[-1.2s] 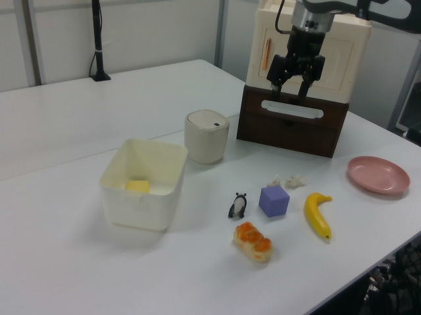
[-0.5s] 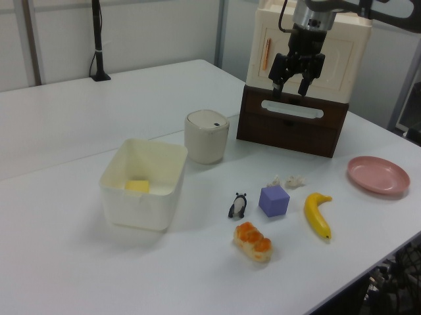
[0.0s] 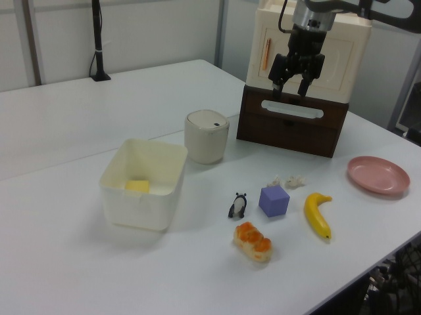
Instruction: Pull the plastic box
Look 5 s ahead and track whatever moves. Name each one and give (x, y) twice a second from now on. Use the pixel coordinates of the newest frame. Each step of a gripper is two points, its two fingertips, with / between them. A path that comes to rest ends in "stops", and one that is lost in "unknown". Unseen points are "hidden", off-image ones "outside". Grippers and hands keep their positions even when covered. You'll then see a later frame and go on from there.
white plastic box: (144, 184) (144, 184) (144, 184) (144, 184) (144, 184) (144, 184) (155, 184) (171, 185) (176, 184) stops
yellow block: (137, 191) (137, 191) (137, 191) (137, 191) (137, 191) (137, 191) (148, 192) (163, 192) (168, 192) stops
gripper: (301, 95)/(276, 99) (281, 107)/(260, 113) (207, 127)/(188, 138) (166, 143)/(151, 160) (166, 156)/(154, 176) (172, 167)/(165, 189) (183, 173)/(178, 195) (204, 174)/(200, 195) (207, 166)/(200, 188) (226, 128)/(201, 139) (306, 99)/(276, 101)

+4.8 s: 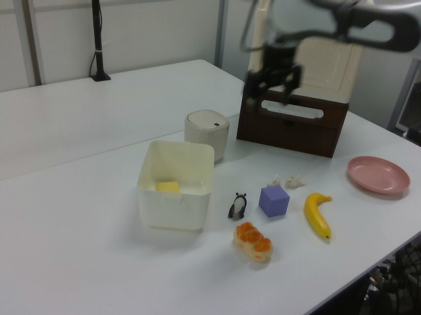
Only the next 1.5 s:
gripper: (285, 104)/(256, 109) (301, 109)/(272, 112) (295, 97)/(266, 100) (293, 94)/(264, 96)

